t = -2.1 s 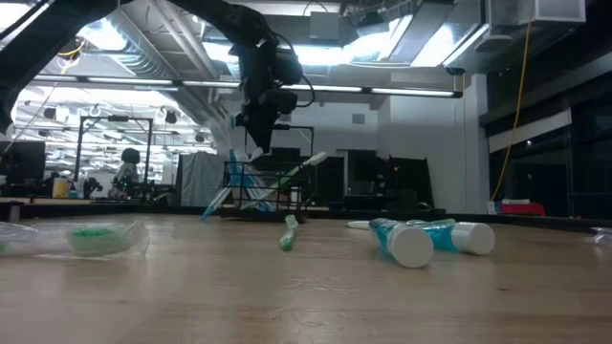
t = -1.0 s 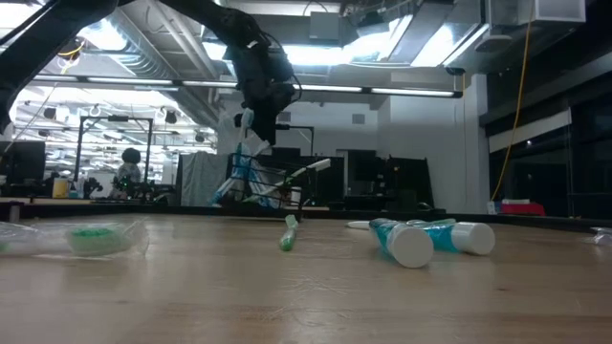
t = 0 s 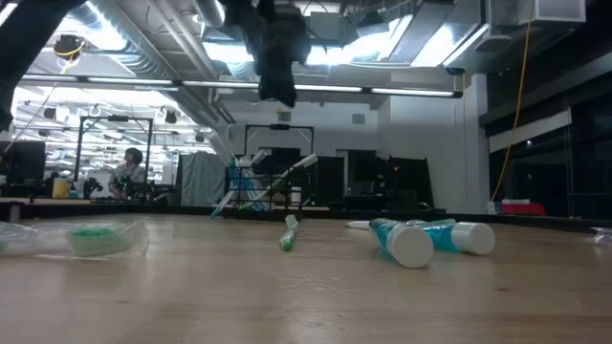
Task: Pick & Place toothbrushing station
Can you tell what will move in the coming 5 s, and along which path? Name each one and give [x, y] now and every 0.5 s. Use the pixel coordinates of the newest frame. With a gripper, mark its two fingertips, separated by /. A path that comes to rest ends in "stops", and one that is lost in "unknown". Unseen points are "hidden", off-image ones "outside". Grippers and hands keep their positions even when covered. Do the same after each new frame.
robot's left gripper: [291, 106]/[293, 99] [271, 54]/[274, 44] [216, 110]/[224, 99] [285, 195]/[298, 187] [274, 207]/[287, 202] [285, 230]/[298, 225] [318, 214]/[330, 207] [330, 213]/[341, 208] [344, 240]/[357, 238] [297, 185]/[313, 185] [279, 200]/[307, 199]

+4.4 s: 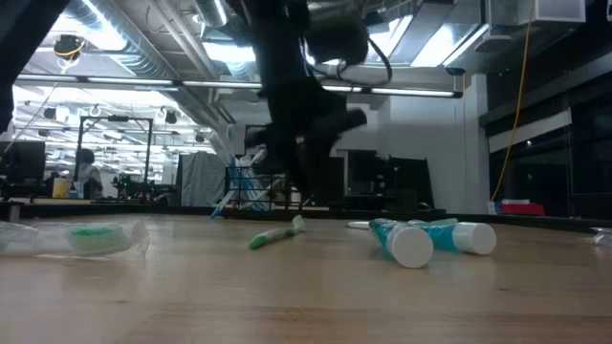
green and white toothbrush: [277, 234] [278, 234] [278, 234] [269, 228] [290, 215] [376, 206] [381, 217] stops
robot's left gripper: [306, 195]/[319, 195] [278, 199]/[305, 199] [280, 217]/[310, 216] [294, 232]/[301, 232] [318, 153]/[318, 153] [301, 80]/[301, 80] [298, 82]/[298, 82] [297, 30]/[298, 30] outside outside outside
robot's right gripper: outside outside outside outside outside outside outside outside outside outside [524, 45]/[517, 66]

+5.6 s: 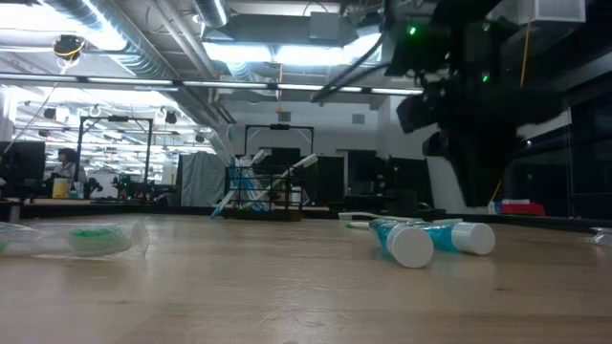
green and white toothbrush: [402, 226] [412, 227] [417, 228] [417, 228] [435, 228] [435, 228] [435, 228] [449, 229] [485, 231] stops
robot's right gripper: [485, 203]/[476, 204] [441, 226]/[436, 228] [382, 174]/[382, 176] [459, 233]/[458, 230] [466, 223]/[464, 230] [390, 156]/[389, 162] [497, 172]/[474, 176] [474, 204]/[449, 205] [473, 236]/[449, 235] [459, 213]/[443, 212] [488, 213]/[477, 212]

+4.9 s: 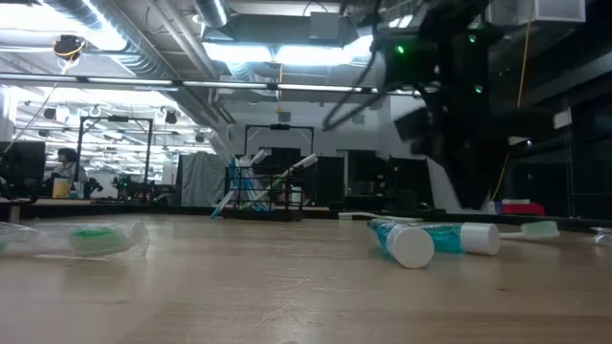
green and white toothbrush: [485, 231] [485, 231] [485, 231] [485, 231] [484, 232] [481, 232] [477, 232] [473, 231] [463, 231] [412, 230] [413, 230]
blue bottle with white cap: [401, 242] [401, 242] [401, 242] [401, 242] [401, 242] [401, 242] [401, 242] [401, 242] [396, 242] [374, 244] [373, 244]
blue bottle with white cap: [443, 238] [443, 238] [443, 238] [443, 238] [443, 238] [443, 238] [443, 238] [443, 238] [435, 238] [396, 238] [394, 238]
robot's right gripper: [472, 206]/[461, 205] [530, 212]/[517, 211] [564, 215]/[551, 216] [551, 227]/[541, 226] [551, 239]/[541, 237] [551, 237]/[541, 239] [528, 232]/[522, 234] [514, 221]/[510, 221] [526, 246]/[521, 245] [402, 236]/[402, 239] [381, 191]/[379, 194]

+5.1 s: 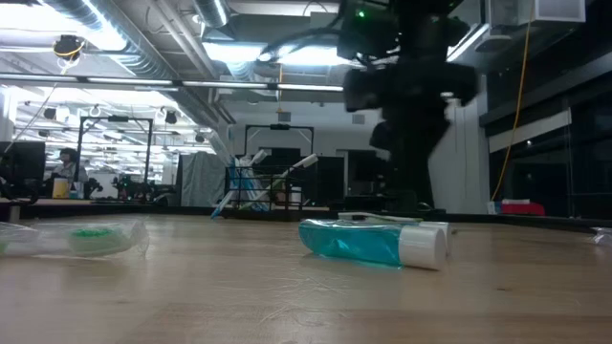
green and white toothbrush: [413, 230] [413, 230] [413, 230] [413, 230] [424, 225] [418, 182] [331, 82] [298, 80] [286, 112] [285, 125] [287, 131]
robot's right gripper: [395, 188]/[391, 191] [434, 185]/[418, 188] [417, 196]/[401, 198] [389, 209]/[375, 210] [391, 240]/[382, 239] [356, 202]/[356, 201] [287, 37]/[287, 37] [270, 42]/[270, 42] [282, 74]/[282, 74] [280, 95]/[280, 95] [284, 100]/[285, 101]

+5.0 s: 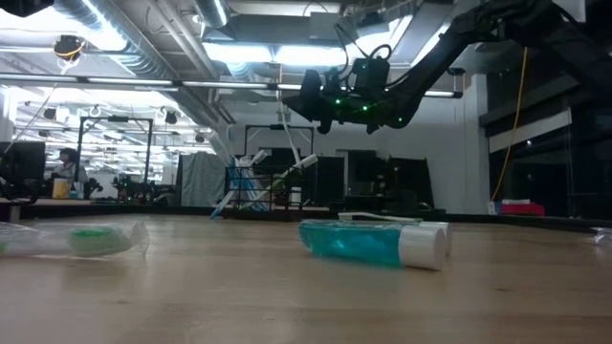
green and white toothbrush: [287, 131] [289, 154] [289, 170] stops
robot's right gripper: [284, 100]/[285, 101] [280, 94]/[280, 97] [285, 81]/[286, 85] [362, 158]/[364, 160] [367, 184]/[370, 186] [362, 197]/[366, 199] [366, 200]/[370, 201] [363, 212]/[367, 212] [358, 208]/[362, 209] [357, 199]/[362, 200] [360, 206]/[365, 207]

